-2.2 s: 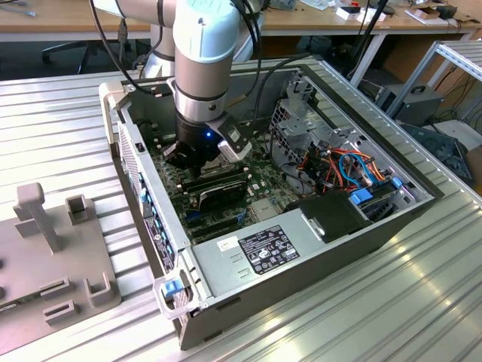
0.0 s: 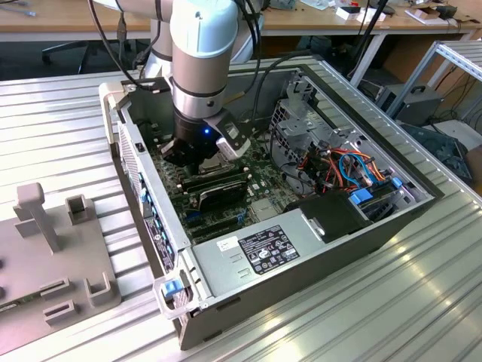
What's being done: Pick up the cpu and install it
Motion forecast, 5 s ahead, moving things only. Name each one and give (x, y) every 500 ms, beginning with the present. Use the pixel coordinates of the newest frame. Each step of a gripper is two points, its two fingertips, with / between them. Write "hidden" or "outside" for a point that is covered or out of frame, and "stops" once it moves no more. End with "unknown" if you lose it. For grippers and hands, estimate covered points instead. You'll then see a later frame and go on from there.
gripper: (194, 170)/(193, 170) (194, 168)/(194, 168) (197, 167)/(196, 167) (205, 165)/(204, 165) (210, 164)/(210, 164) (210, 161)/(210, 161) (210, 156)/(209, 157) (212, 155)/(212, 155) (211, 152)/(211, 152) (211, 150)/(210, 150) (211, 147)/(210, 147)

